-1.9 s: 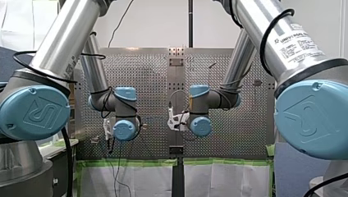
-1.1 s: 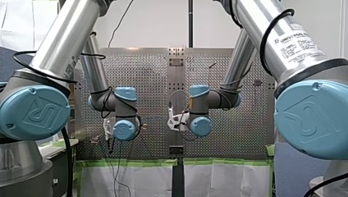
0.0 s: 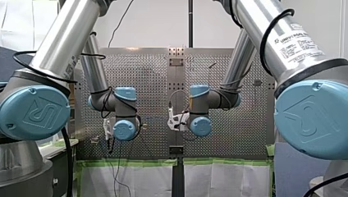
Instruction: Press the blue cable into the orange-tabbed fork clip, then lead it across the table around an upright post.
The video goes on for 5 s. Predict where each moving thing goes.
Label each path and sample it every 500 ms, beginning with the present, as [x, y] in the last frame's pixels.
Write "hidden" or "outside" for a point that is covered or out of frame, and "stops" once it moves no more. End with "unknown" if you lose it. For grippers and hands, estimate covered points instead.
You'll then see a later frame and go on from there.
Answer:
robot's left gripper: [137, 120] [137, 120] [136, 121] [136, 126] [136, 126] [136, 126] [141, 121] [138, 122] [133, 123] [126, 132] [126, 143]
robot's right gripper: [187, 116] [187, 116] [186, 116] [185, 127] [185, 127] [185, 127] [188, 113] [189, 115] [188, 121] [184, 119] [187, 132]

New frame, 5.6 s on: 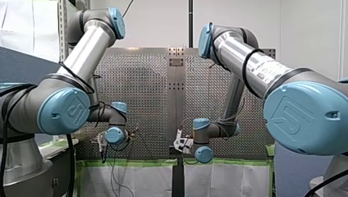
robot's left gripper: [127, 136] [123, 135] [125, 133] [124, 137] [124, 136] [126, 133] [125, 131] [123, 131] [123, 129] [118, 132] [120, 142]
robot's right gripper: [188, 141] [186, 140] [185, 142] [186, 145] [185, 145] [186, 145] [189, 142] [194, 138] stops

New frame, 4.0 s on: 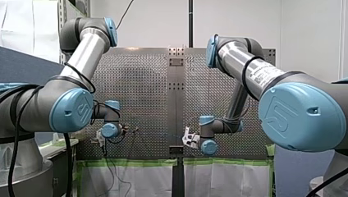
robot's left gripper: [123, 129] [118, 132] [120, 142] [121, 147] [125, 139] [127, 132] [129, 133] [129, 133] [128, 133] [132, 131] [141, 130]

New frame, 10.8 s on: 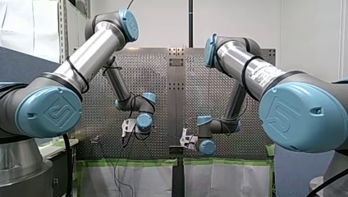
blue cable: [130, 157] [130, 158] [130, 157] [130, 157] [131, 156] [132, 152] [134, 147] [134, 143] [135, 140] [136, 136] [138, 132]
robot's left gripper: [146, 130] [146, 135] [147, 132] [147, 132] [148, 131] [156, 122] [160, 111] [161, 105] [161, 102] [163, 97] [167, 89]
robot's right gripper: [193, 140] [192, 140] [192, 141] [192, 141] [193, 141] [193, 125] [193, 108] [194, 93] [195, 87] [195, 76] [198, 67]

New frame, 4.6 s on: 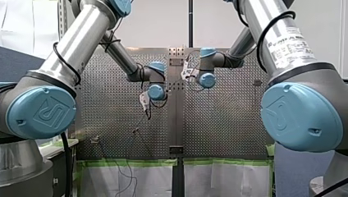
blue cable: [136, 135] [138, 131] [140, 128] [142, 124] [144, 120] [148, 116] [151, 113] [155, 110] [158, 108] stops
robot's left gripper: [164, 95] [168, 88] [170, 79] [174, 72] [173, 69] [175, 64] [176, 63] [184, 68] [185, 64] [185, 64] [187, 70]
robot's right gripper: [196, 74] [198, 67] [202, 61] [206, 52] [212, 50] [219, 51] [227, 52] [235, 54] [247, 60] [246, 73] [244, 81]

